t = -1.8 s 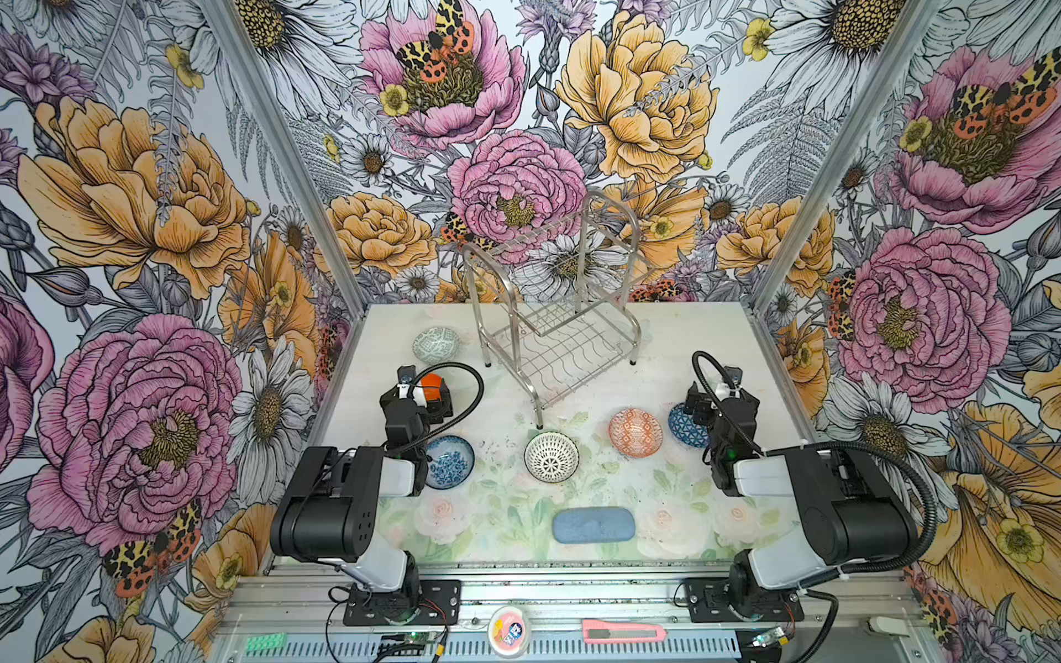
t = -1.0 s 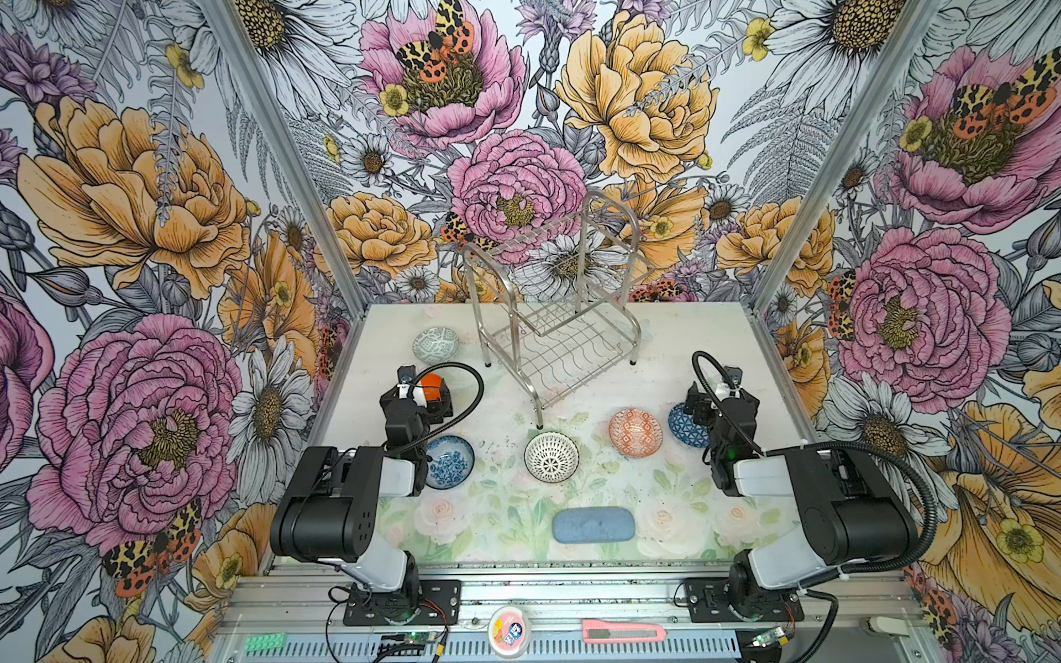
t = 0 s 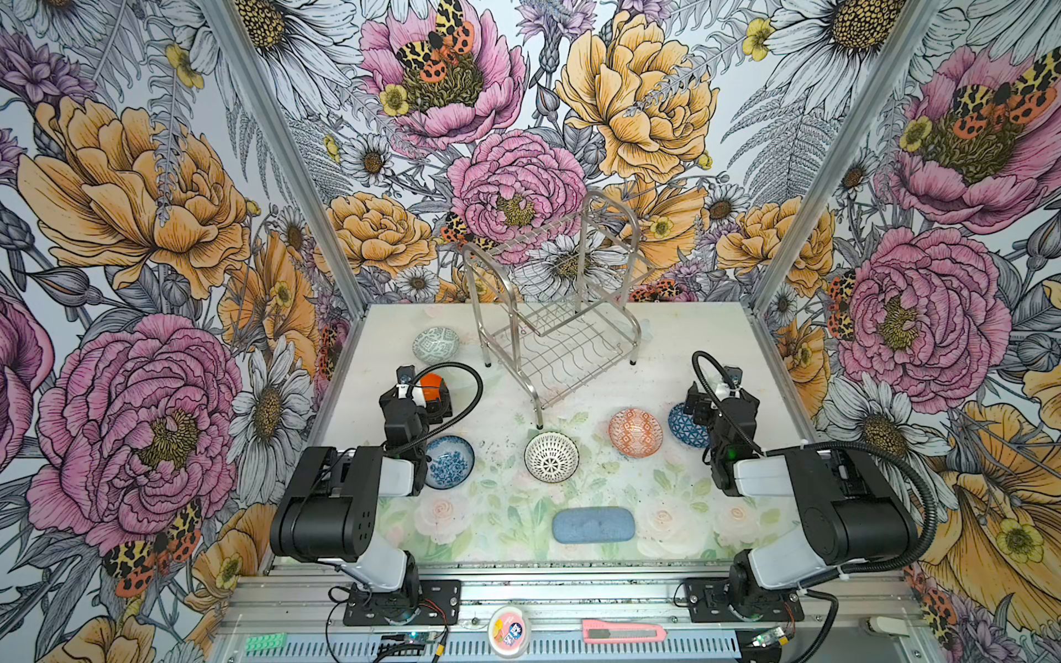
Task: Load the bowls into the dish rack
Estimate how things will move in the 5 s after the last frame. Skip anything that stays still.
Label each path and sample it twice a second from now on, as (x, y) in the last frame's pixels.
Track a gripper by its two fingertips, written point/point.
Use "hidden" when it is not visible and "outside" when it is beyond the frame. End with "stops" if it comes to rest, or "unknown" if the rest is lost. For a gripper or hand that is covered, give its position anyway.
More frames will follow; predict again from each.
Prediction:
metal wire dish rack: (555, 305) (555, 305) (555, 305) (555, 305) (555, 305) (555, 305) (555, 305) (555, 304) (560, 295) (571, 286) (579, 289)
left gripper: (388, 393)/(444, 386) (381, 389)/(438, 381) (375, 390)/(434, 378) (379, 393)/(437, 378) (398, 392)/(454, 374) (425, 390)/(472, 374) (453, 388)/(491, 375) (463, 380)/(499, 367) stops
right gripper: (693, 390)/(748, 394) (695, 392)/(751, 397) (698, 388)/(757, 394) (722, 379)/(780, 394) (701, 357)/(754, 367) (665, 340)/(699, 349) (628, 327)/(640, 336) (628, 322)/(636, 331) (626, 329)/(633, 335) (628, 340)/(635, 345) (637, 346)/(643, 351)

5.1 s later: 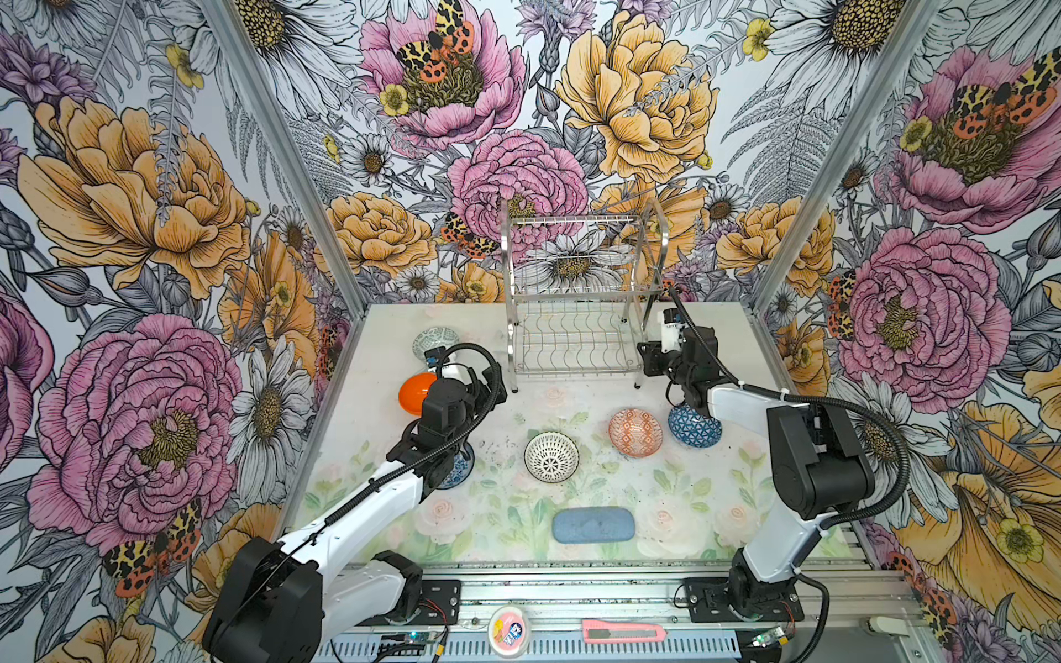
left gripper: (459, 378)/(496, 366) (459, 378)/(496, 366) (465, 368)/(500, 358) (461, 364)/(497, 354) (443, 364)/(484, 357) (425, 370)/(469, 365) (427, 378)/(470, 372) (442, 386)/(482, 380) (455, 393)/(493, 388) (460, 394)/(496, 389) (473, 392)/(504, 387)
right gripper: (638, 346)/(645, 351) (642, 340)/(648, 345) (639, 340)/(645, 345) (638, 341)/(646, 349) (637, 341)/(648, 354) (626, 357)/(637, 377) (598, 385)/(612, 408) (566, 417)/(584, 441) (558, 440)/(574, 461) (563, 442)/(577, 460) (568, 431)/(580, 446)

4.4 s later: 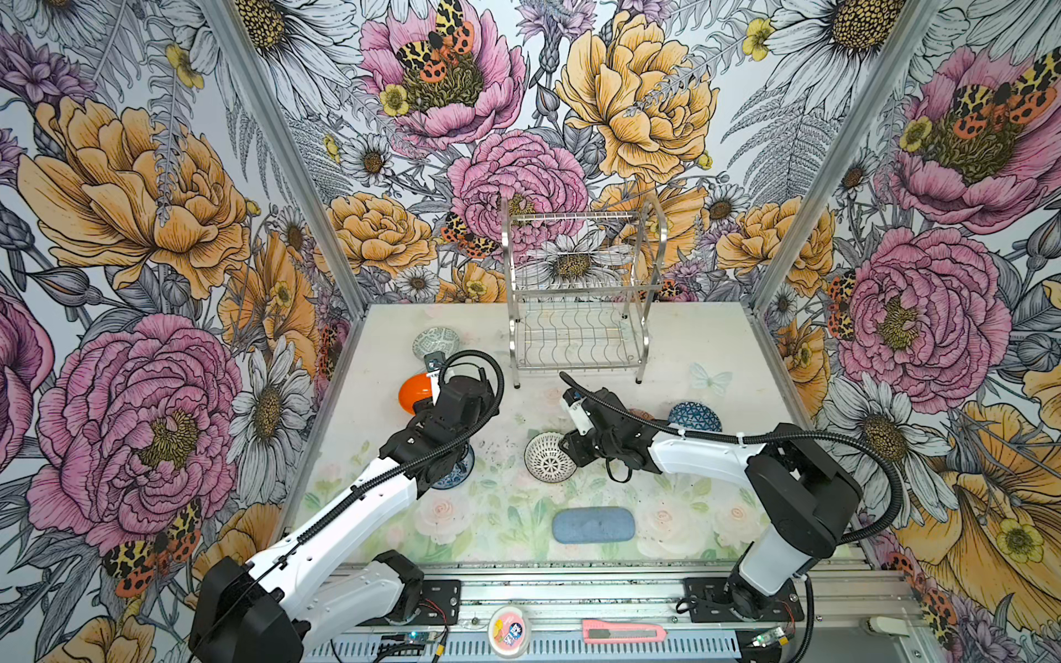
white lattice-patterned bowl: (550, 456) (553, 444) (555, 432) (557, 422) (558, 421) (561, 423) (562, 424) (565, 418) (562, 400) (558, 381) (551, 368)
left gripper: (458, 394)/(494, 390) (471, 392)/(502, 387) (484, 390)/(511, 385) (492, 386)/(514, 383) (483, 379)/(501, 383) (471, 385)/(493, 388) (466, 385)/(489, 388) (466, 385)/(489, 388) (470, 386)/(493, 390) stops
right gripper: (562, 444)/(577, 462) (567, 434)/(579, 449) (573, 423)/(582, 435) (571, 419)/(578, 429) (547, 438)/(555, 446) (539, 438)/(545, 444) (539, 437)/(545, 443) (540, 430)/(546, 436) (540, 411)/(546, 417) (539, 391)/(546, 396) (541, 373)/(546, 379)

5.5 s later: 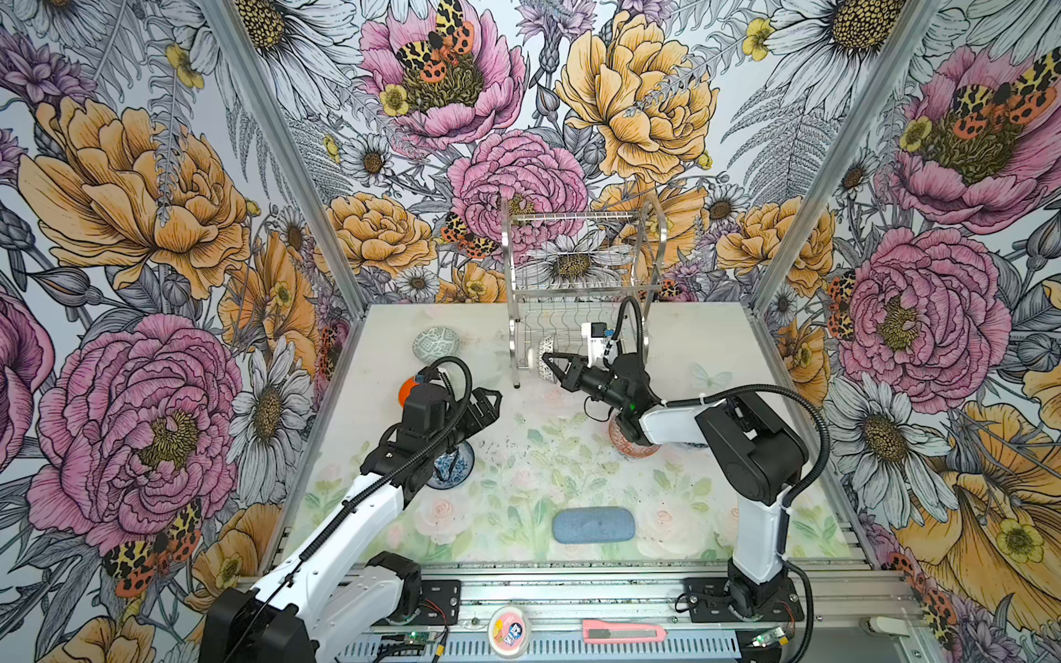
white lattice-patterned bowl: (540, 356) (537, 345) (537, 336) (537, 323) (535, 318) (532, 314) stops
left gripper: (477, 390)/(501, 394) (480, 385)/(502, 390) (482, 382)/(504, 388) (487, 375)/(507, 384) (488, 374)/(508, 382) stops
right gripper: (542, 355)/(545, 361) (541, 342)/(544, 348) (540, 330)/(544, 336) (539, 317)/(542, 322) (537, 314)/(540, 319) (534, 311)/(537, 316) (530, 305)/(534, 310) stops

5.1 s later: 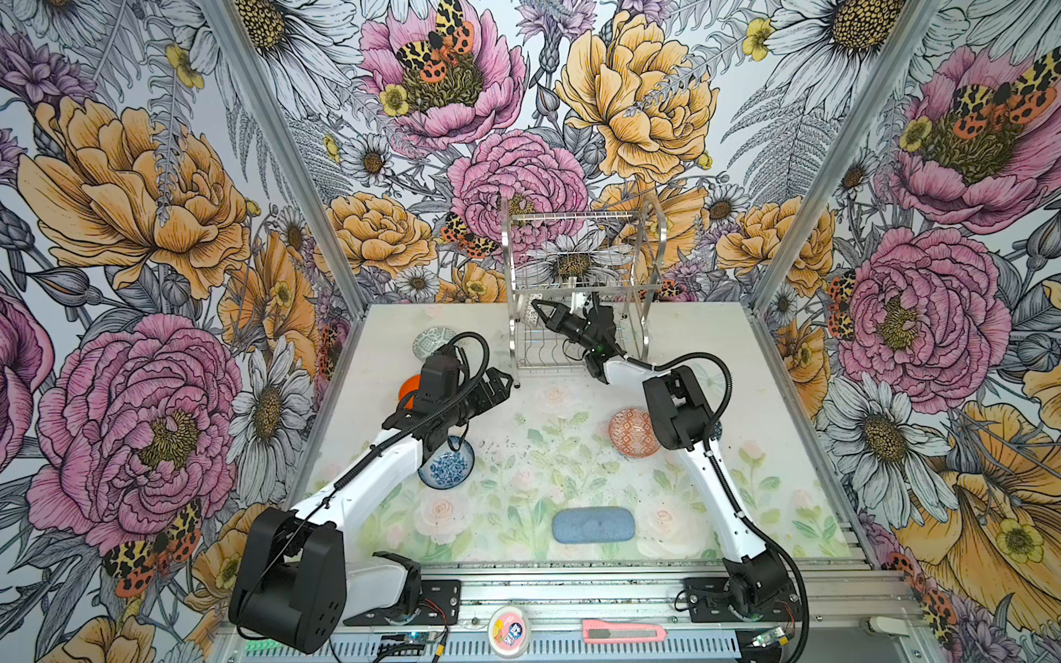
left gripper: (492, 368)/(514, 378) (492, 368)/(514, 378) (492, 368)/(514, 378) (492, 368)/(514, 378) (492, 368)/(514, 378) (492, 368)/(514, 378) (503, 370)/(527, 377) (515, 374)/(540, 377) (524, 383)/(547, 386) (526, 392)/(549, 396) (522, 398)/(544, 403)
right gripper: (530, 300)/(534, 305) (532, 302)/(535, 307) (532, 302)/(535, 307) (534, 303)/(537, 308) (534, 303)/(537, 308) (533, 304)/(537, 310) (534, 306)/(540, 316) (537, 307)/(546, 322) (540, 313)/(551, 332) (541, 321)/(555, 343) (542, 328)/(560, 355)

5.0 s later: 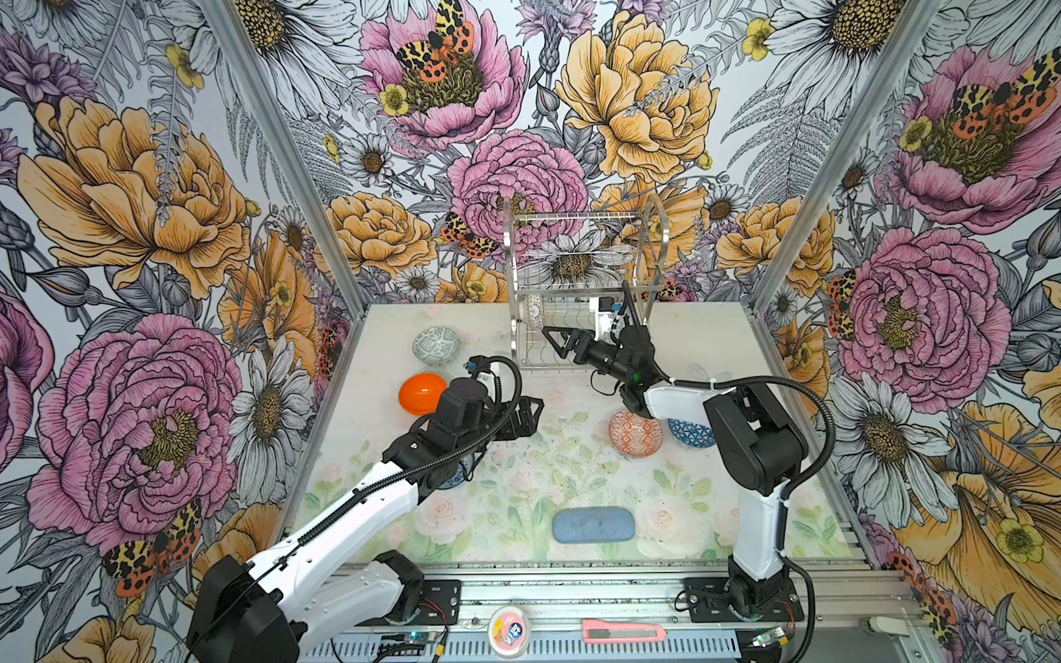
blue floral bowl: (446, 461) (446, 461) (446, 461) (446, 461) (446, 461) (451, 459) (476, 438) (524, 416) (543, 412) stops
left gripper: (522, 398)/(544, 403) (490, 401)/(506, 412) (475, 420)/(492, 428) (462, 443)/(482, 446) (461, 451)/(481, 452) (472, 454)/(481, 456) (497, 433)/(506, 434) (545, 411)/(554, 413) (565, 408)/(573, 410) (566, 409)/(580, 411) (547, 400)/(566, 404)
right gripper: (542, 328)/(560, 355) (536, 357)/(557, 384) (545, 373)/(562, 400) (557, 386)/(567, 414) (570, 380)/(582, 409) (574, 385)/(584, 414) (587, 383)/(595, 413) (603, 380)/(610, 411) (617, 382)/(623, 412) (620, 383)/(625, 413) (611, 384)/(620, 414)

